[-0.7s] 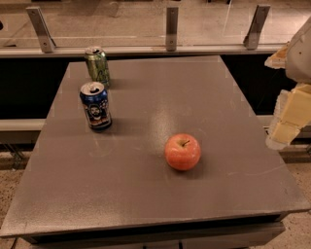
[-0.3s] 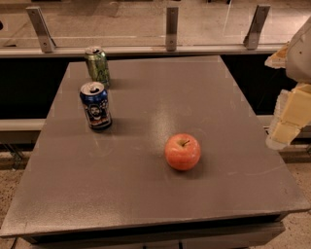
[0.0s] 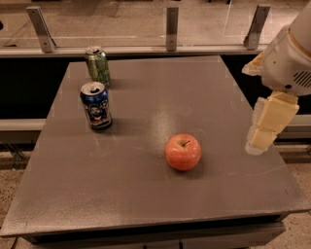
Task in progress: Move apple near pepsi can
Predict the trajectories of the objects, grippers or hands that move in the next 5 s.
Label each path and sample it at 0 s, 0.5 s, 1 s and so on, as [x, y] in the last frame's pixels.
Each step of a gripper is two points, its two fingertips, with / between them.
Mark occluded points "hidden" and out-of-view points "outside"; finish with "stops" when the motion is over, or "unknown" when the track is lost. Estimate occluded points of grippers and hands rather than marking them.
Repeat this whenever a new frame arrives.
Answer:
red apple: [183, 152] [183, 152] [183, 152] [183, 152] [182, 152] [179, 146] [168, 129] [154, 122] [139, 115] [128, 111] [126, 113]
robot gripper: [253, 150]/[243, 71] [225, 165]/[214, 87] [209, 175]/[195, 100] [198, 184]/[183, 111] [189, 178]/[177, 124] [180, 163]/[172, 128] [167, 145]/[161, 113] [152, 138]/[148, 107] [137, 130]/[135, 101] [125, 125]/[125, 97] [124, 127]/[124, 99]

